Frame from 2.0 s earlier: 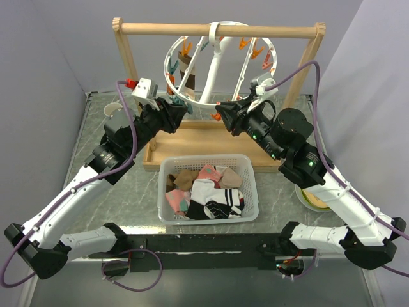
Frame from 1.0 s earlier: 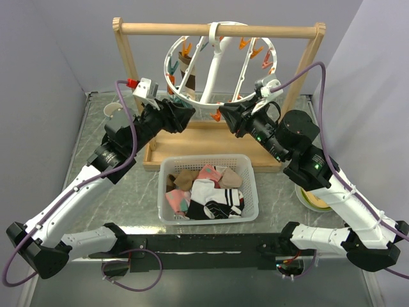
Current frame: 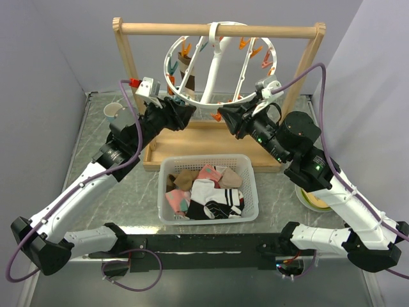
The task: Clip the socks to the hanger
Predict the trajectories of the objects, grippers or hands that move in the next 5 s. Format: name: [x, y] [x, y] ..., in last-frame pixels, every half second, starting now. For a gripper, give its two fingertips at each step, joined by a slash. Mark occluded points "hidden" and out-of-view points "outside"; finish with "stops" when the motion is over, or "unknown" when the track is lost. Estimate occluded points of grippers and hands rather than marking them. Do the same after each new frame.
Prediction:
round white clip hanger: [220, 65] [221, 65] [221, 66] [217, 67] [211, 65] [213, 67] [216, 68] [218, 68] stops
robot's left gripper: [183, 103]/[195, 106] [185, 102]/[190, 103] [185, 103]/[190, 104] [184, 104]/[189, 106] [185, 106]/[190, 108] [186, 107]/[190, 109] [181, 109]/[193, 113] [180, 106]/[192, 110] [178, 103]/[191, 108] [180, 98]/[191, 102] [184, 99]/[186, 99]
robot's right gripper: [219, 108]/[223, 105] [218, 110]/[221, 108] [198, 139]/[199, 137] [183, 130]/[188, 126] [184, 119]/[189, 115] [185, 116]/[188, 114] [187, 117]/[190, 115] [186, 116]/[189, 114] stops

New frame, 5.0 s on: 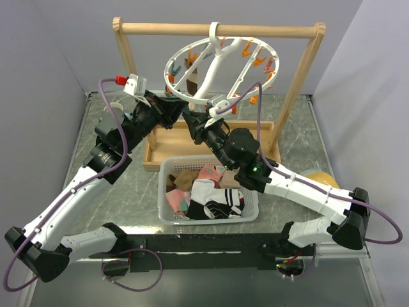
white sock with black stripes: [213, 194] [213, 194] [213, 194] [213, 194] [213, 194] [211, 192] [206, 190] [200, 188] stops
round white clip hanger: [221, 68] [220, 69] [219, 69] [219, 69] [218, 69] [216, 68] [214, 68] [213, 68] [212, 68] stops
teal clothes peg: [185, 109] [184, 110] [182, 111] [181, 112] [180, 114] [179, 115] [178, 115] [177, 115] stops
robot's left gripper: [185, 99]/[186, 99] [183, 98]/[184, 99] [181, 99]/[182, 99] [182, 101]/[182, 101] [181, 103]/[181, 103] [178, 105]/[178, 105] stops
robot's right gripper: [184, 114]/[188, 112] [192, 121]/[199, 118] [214, 164]/[220, 162] [217, 190]/[224, 189] [226, 199]/[241, 200] [229, 191]/[229, 191] [204, 173]/[205, 173] [198, 171]/[210, 168] [199, 176]/[209, 177] [202, 173]/[210, 175] [198, 170]/[204, 172]

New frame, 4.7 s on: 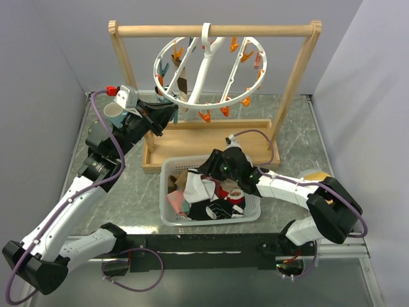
white sock with black stripes: [199, 187] [199, 187] [199, 187] [199, 187] [199, 187] [198, 186] [198, 186] [200, 176] [207, 179] [213, 186] [212, 185]
robot's right gripper: [199, 169]/[206, 171] [199, 171]/[205, 173] [200, 172]/[207, 174] [201, 171]/[208, 174] [200, 168]/[205, 170] [196, 163]/[200, 165] [197, 166]/[199, 167] [193, 149]/[193, 149] [202, 170]/[202, 170] [213, 180]/[213, 180] [208, 179]/[212, 178]

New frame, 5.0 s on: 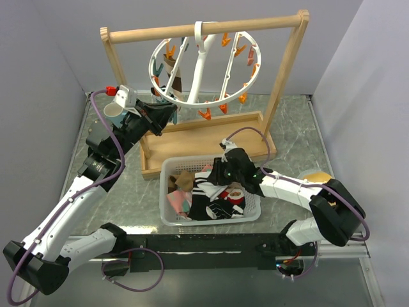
white sock with black stripes: [212, 185] [212, 185] [211, 184] [211, 183] [207, 178] [197, 167] [192, 150] [192, 160] [190, 152] [190, 156] [193, 153]
teal clothes peg: [175, 117] [175, 117] [175, 117] [175, 117] [175, 117] [176, 117] [177, 118] [181, 118] stops
robot's left gripper: [175, 105]/[175, 105] [175, 105]/[175, 106] [175, 105]/[176, 106] [175, 105]/[176, 106] [175, 105]/[175, 105] [176, 105]/[177, 106] [179, 106]/[179, 107] [183, 108]/[184, 108] [187, 109]/[187, 110] stops
robot's right gripper: [208, 179]/[212, 178] [206, 175]/[214, 174] [206, 172]/[214, 172] [208, 170]/[208, 170] [203, 166]/[203, 166] [194, 143]/[194, 143] [188, 130]/[188, 130] [187, 141]/[187, 141] [191, 134]/[191, 134] [190, 134]/[190, 134] [194, 131]/[194, 131]

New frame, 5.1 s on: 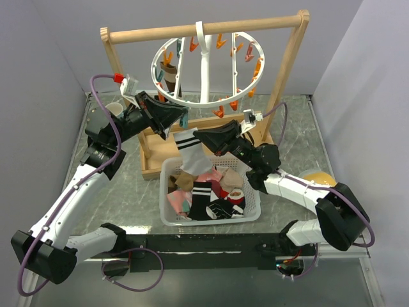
white sock with black stripes: [193, 152] [192, 147] [195, 150] [194, 145] [195, 145] [192, 140] [184, 131] [175, 121] [174, 124] [172, 130] [170, 126]
teal clothes peg: [183, 120] [183, 120] [184, 120] [184, 120] [185, 119] [182, 115] [172, 107] [161, 99] [158, 98] [161, 102] [161, 102]
robot's left gripper: [186, 109]/[187, 110] [187, 109]/[187, 110] [187, 110]/[187, 110] [187, 109]/[187, 110] [187, 109]/[187, 110] [186, 113]/[190, 120] [182, 110]/[187, 115] [162, 95]/[170, 96] [154, 101]/[162, 101] [158, 125]/[163, 128] [173, 129]/[174, 131]
robot's right gripper: [195, 131]/[195, 131] [197, 129]/[197, 129] [197, 127]/[197, 127] [197, 125]/[197, 125] [197, 120]/[197, 120] [197, 120]/[197, 120] [197, 128]/[199, 123] [202, 150]/[215, 133] [212, 136]/[234, 119] [215, 123]/[235, 108] [212, 116]/[229, 103]

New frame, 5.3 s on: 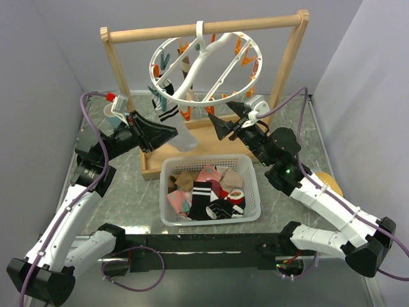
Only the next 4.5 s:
white sock with black stripes: [176, 129] [166, 125] [168, 127] [170, 126] [171, 120] [169, 117] [164, 118] [158, 119] [154, 112] [151, 106]
round white clip hanger: [206, 67] [207, 67] [206, 67] [206, 67] [207, 67] [206, 68] [205, 68] [202, 67] [196, 65] [189, 63]
teal clothes peg: [162, 102] [159, 100] [157, 99] [156, 97] [155, 94] [153, 91] [152, 87] [150, 80] [146, 73] [142, 66]
robot's left gripper: [175, 129]/[177, 131] [166, 126]/[174, 131] [161, 130]/[171, 133] [161, 133]/[168, 136] [169, 112]/[175, 121] [176, 109]/[185, 118] [176, 102]/[187, 109] [182, 103]/[192, 111] [185, 104]/[192, 109] [189, 106]/[189, 106]
robot's right gripper: [209, 113]/[226, 101] [206, 108]/[218, 100] [205, 108]/[208, 105] [193, 112]/[196, 110] [187, 111]/[190, 109] [186, 114]/[189, 112] [185, 116]/[188, 115] stops

